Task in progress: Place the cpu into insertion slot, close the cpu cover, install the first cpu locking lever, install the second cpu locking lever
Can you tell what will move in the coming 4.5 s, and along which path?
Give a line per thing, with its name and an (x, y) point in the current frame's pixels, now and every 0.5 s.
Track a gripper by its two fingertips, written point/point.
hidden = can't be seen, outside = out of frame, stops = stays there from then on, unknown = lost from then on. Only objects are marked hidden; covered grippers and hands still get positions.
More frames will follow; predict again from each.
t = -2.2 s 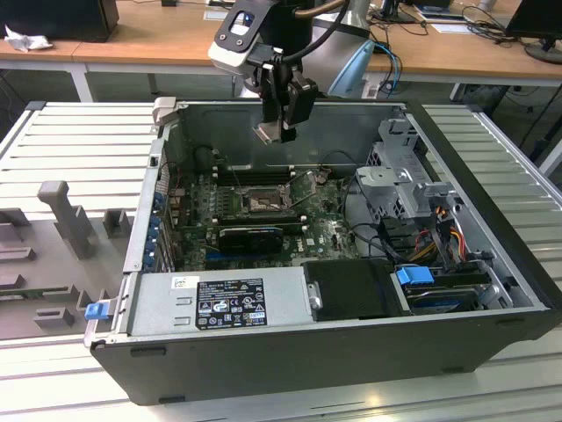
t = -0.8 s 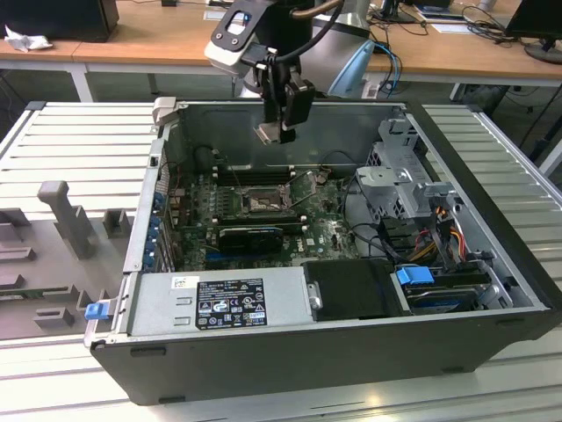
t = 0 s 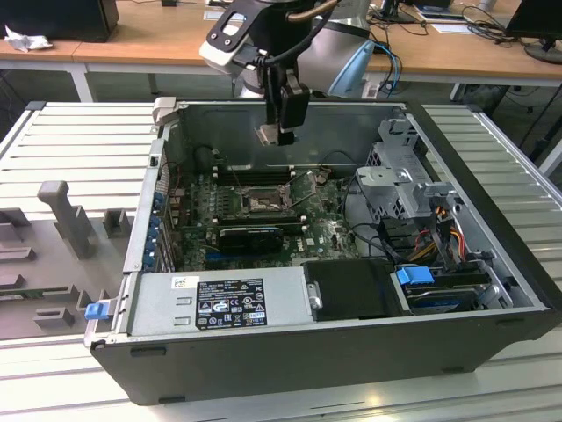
square silver CPU: (276, 134) (276, 136) (276, 138) (276, 140) (275, 142) (275, 144) (275, 145) (275, 146) (275, 148) (274, 152)
gripper: (285, 145)/(275, 126) (284, 146)/(275, 128) (284, 148)/(275, 130) (284, 150)/(275, 132) (284, 152)/(275, 134) (284, 154)/(275, 135) (284, 155)/(275, 137) (283, 156)/(275, 138) (283, 158)/(275, 139) (283, 163)/(274, 144)

